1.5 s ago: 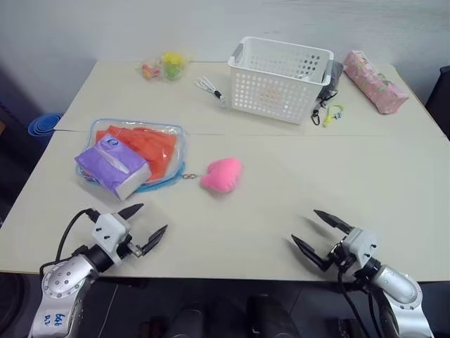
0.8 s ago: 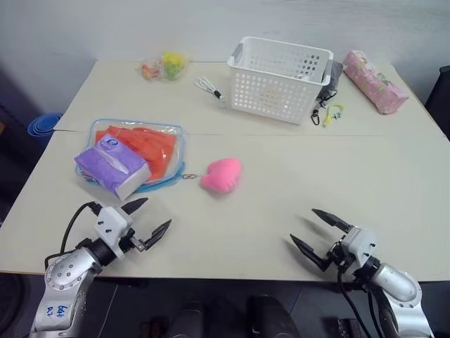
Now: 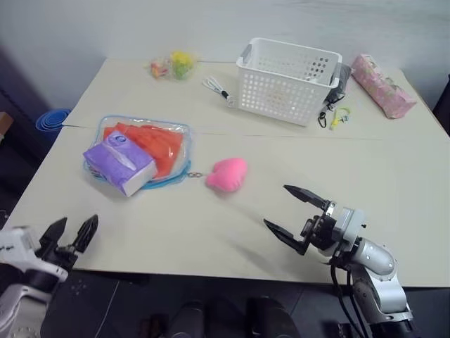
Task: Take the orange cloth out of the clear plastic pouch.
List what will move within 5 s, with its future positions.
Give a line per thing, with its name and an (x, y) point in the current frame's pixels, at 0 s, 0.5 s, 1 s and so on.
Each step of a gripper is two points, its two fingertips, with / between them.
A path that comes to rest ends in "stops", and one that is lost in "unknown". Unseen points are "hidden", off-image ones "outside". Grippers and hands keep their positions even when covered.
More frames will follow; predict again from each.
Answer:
purple tissue pack: (113, 166) (88, 164) (62, 163) (27, 205) (34, 208) (28, 210) (33, 207) (38, 205) stops
clear plastic pouch with blue trim: (134, 155) (134, 155) (134, 155) (134, 155) (134, 155) (141, 155) (177, 155) (212, 155) (274, 175) (280, 176) (285, 178)
orange cloth: (134, 153) (134, 153) (134, 153) (134, 153) (134, 153) (140, 153) (175, 154) (209, 154) (268, 172) (273, 174) (278, 177)
pink plush heart keychain: (222, 175) (222, 175) (222, 175) (222, 175) (222, 175) (226, 177) (245, 188) (265, 200) (306, 237) (308, 239) (311, 242)
left gripper: (67, 217)/(97, 214) (58, 197)/(80, 199) (50, 177)/(63, 184) (11, 209)/(19, 217) (26, 189)/(37, 204) (97, 173)/(124, 198) (148, 177)/(163, 193) (199, 182)/(201, 187) (251, 198)/(252, 205) (263, 197)/(266, 209) (275, 195)/(281, 213)
right gripper: (283, 185)/(264, 219) (285, 185)/(265, 219) (286, 186)/(265, 218) (282, 187)/(262, 220) (283, 189)/(264, 222) (289, 193)/(271, 225) (311, 201)/(290, 234) (333, 210)/(310, 243) (352, 215)/(326, 248) (359, 224)/(334, 255) (366, 232)/(342, 262)

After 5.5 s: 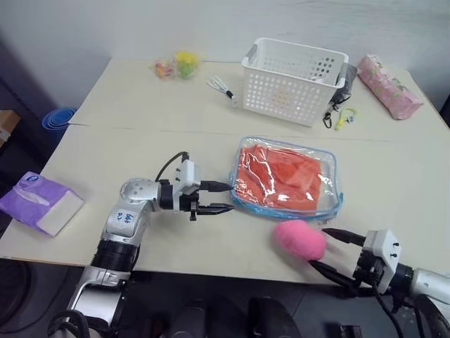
clear plastic pouch with blue trim: (287, 179) (282, 178) (279, 177) (273, 175) (273, 173) (278, 174) (283, 174) (286, 175) (295, 178) stops
orange cloth: (278, 177) (275, 177) (272, 176) (266, 173) (267, 171) (273, 171) (278, 172) (280, 173) (289, 177) (285, 175) (289, 176)
pink plush heart keychain: (300, 240) (298, 243) (298, 243) (298, 243) (287, 238) (258, 226) (229, 214) (195, 196) (192, 189) (191, 194) (193, 192)
left gripper: (233, 187)/(235, 207) (231, 194)/(234, 215) (230, 202)/(229, 238) (256, 210)/(254, 248) (273, 214)/(270, 246) (243, 211)/(242, 229) (213, 208)/(213, 213) (177, 186)/(180, 196) (186, 169)/(188, 200) (259, 176)/(253, 204) (261, 192)/(260, 195)
right gripper: (321, 230)/(308, 261) (341, 221)/(330, 257) (330, 183)/(332, 214) (320, 191)/(324, 201) (319, 199)/(322, 202) (325, 201)/(328, 204) (330, 203)/(333, 206) (335, 203)/(336, 210) (346, 213)/(335, 246) (360, 229)/(333, 258) (349, 235)/(322, 264)

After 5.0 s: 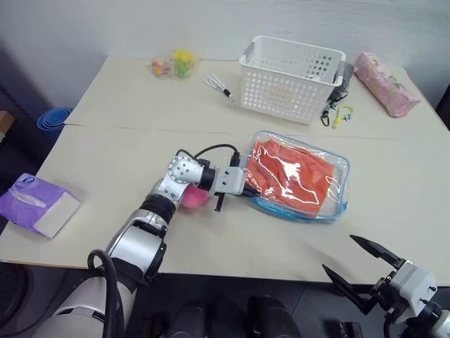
clear plastic pouch with blue trim: (295, 177) (294, 177) (296, 177) (296, 178) (297, 181) (290, 178) (290, 175) (290, 173) (276, 164) (271, 174) (269, 176)
orange cloth: (289, 176) (288, 176) (290, 177) (289, 177) (288, 179) (282, 177) (280, 178) (278, 179) (311, 216) (415, 161) (399, 198)
pink plush heart keychain: (193, 192) (193, 192) (194, 192) (196, 193) (201, 197) (200, 197) (201, 196) (202, 194) (193, 192) (188, 193) (189, 194)
left gripper: (261, 192)/(260, 195) (257, 181)/(255, 194) (263, 181)/(259, 198) (264, 186)/(263, 191) (271, 190)/(272, 194) (271, 191)/(271, 196) (270, 184)/(271, 188) (270, 177)/(270, 180) (258, 178)/(258, 182) (252, 191)/(252, 194) (236, 181)/(238, 202)
right gripper: (349, 235)/(322, 264) (346, 231)/(319, 261) (340, 222)/(312, 252) (327, 217)/(300, 245) (295, 192)/(272, 212) (289, 193)/(272, 208) (287, 194)/(278, 203) (285, 195)/(283, 199) (337, 216)/(335, 220) (437, 177)/(436, 182) (423, 198)/(408, 222)

